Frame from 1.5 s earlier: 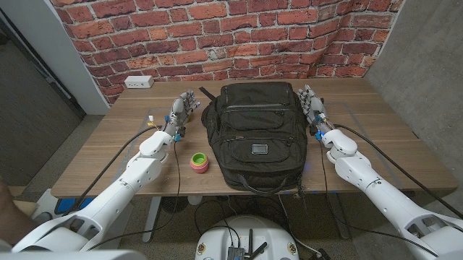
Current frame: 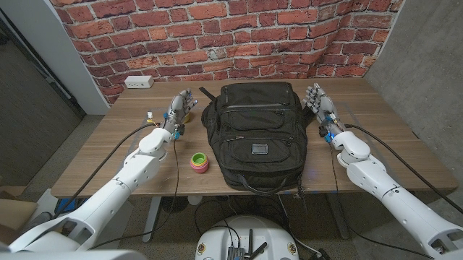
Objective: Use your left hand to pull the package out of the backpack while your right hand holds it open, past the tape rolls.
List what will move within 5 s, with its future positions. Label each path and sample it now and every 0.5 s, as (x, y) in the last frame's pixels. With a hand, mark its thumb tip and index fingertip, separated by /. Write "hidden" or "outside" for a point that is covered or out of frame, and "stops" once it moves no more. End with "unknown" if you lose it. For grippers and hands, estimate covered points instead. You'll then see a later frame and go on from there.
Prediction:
right robot hand: (305, 101)/(308, 87) (307, 101)/(311, 88) (310, 102)/(313, 89) (312, 102)/(315, 90) (313, 105)/(315, 92) (314, 107)/(314, 95) (309, 108)/(311, 98) (303, 116)/(306, 104) (296, 128)/(302, 111) (290, 140)/(297, 117) (287, 151)/(294, 124)

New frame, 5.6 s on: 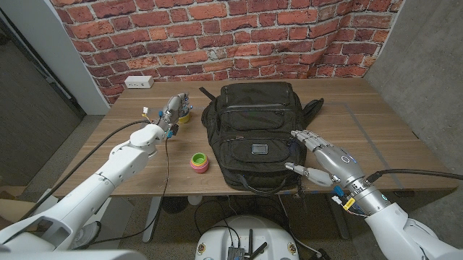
right robot hand: (286, 165)/(292, 132) (286, 173)/(290, 138) (286, 178)/(287, 141) (287, 177)/(285, 143) (287, 174)/(284, 145) (287, 171)/(284, 145) (288, 169)/(284, 145) (289, 164)/(282, 145) (290, 160)/(283, 145) (290, 154)/(284, 143) (290, 147)/(285, 139)

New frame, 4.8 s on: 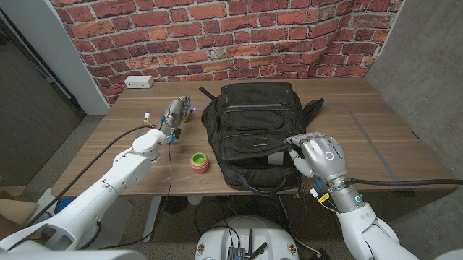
right robot hand: (290, 149)/(284, 141) (291, 143)/(285, 136) (293, 136)/(287, 129) (295, 127)/(291, 122) (295, 119)/(292, 113) (293, 113)/(291, 106) (291, 108)/(290, 101) (292, 101)/(293, 94) (294, 94)/(297, 86) (294, 89)/(298, 81) (292, 85)/(297, 77)

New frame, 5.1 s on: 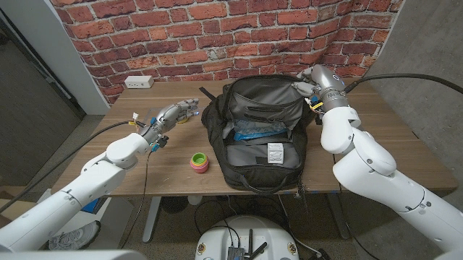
left robot hand: (198, 113)/(198, 100) (199, 115)/(199, 101) (198, 116)/(199, 103) (200, 118)/(203, 105) (202, 120)/(206, 108) (208, 122)/(213, 109) (215, 126)/(222, 111) (220, 128)/(229, 113) (224, 130)/(235, 115) (228, 131)/(242, 115) (235, 130)/(251, 114)
right robot hand: (292, 84)/(297, 76) (290, 81)/(294, 73) (288, 79)/(292, 70) (285, 77)/(289, 69) (283, 75)/(287, 67) (282, 74)/(286, 66) (282, 73)/(285, 65) (281, 71)/(284, 63) (280, 70)/(283, 62) stops

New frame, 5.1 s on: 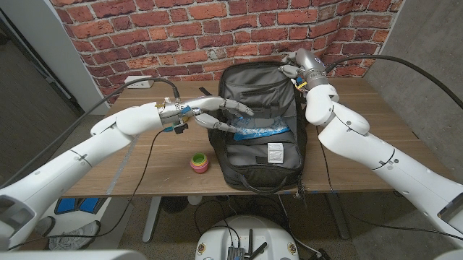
left robot hand: (237, 130)/(253, 114) (241, 133)/(262, 118) (245, 135)/(271, 122) (247, 140)/(273, 129) (248, 142)/(277, 134) (247, 143)/(279, 137) (247, 143)/(280, 140) (249, 143)/(281, 142) (252, 144)/(284, 144) (255, 145)/(286, 146) (257, 147)/(287, 149)

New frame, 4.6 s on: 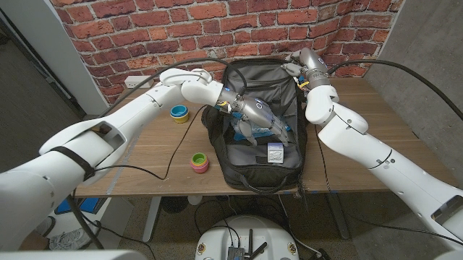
left robot hand: (256, 145)/(287, 146) (258, 148)/(287, 150) (259, 150)/(288, 153) (262, 152)/(289, 155) (264, 151)/(287, 155) (266, 149)/(286, 154) (267, 147)/(285, 153) (268, 144)/(283, 152) (267, 142)/(283, 149) (265, 141)/(282, 147) (262, 140)/(280, 145)

